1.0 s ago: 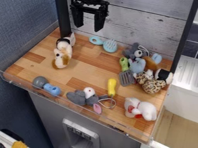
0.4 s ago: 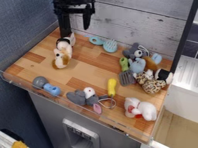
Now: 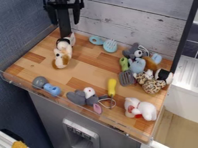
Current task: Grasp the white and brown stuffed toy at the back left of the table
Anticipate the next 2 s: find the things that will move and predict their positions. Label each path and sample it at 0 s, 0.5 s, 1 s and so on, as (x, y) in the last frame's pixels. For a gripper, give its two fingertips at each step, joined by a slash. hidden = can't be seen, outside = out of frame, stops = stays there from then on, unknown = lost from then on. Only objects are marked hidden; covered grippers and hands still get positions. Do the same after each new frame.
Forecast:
black robot gripper: (55, 24)/(76, 24) (56, 27)/(75, 28) (58, 36)/(75, 37) (61, 49)/(75, 51) (61, 49)/(74, 51)

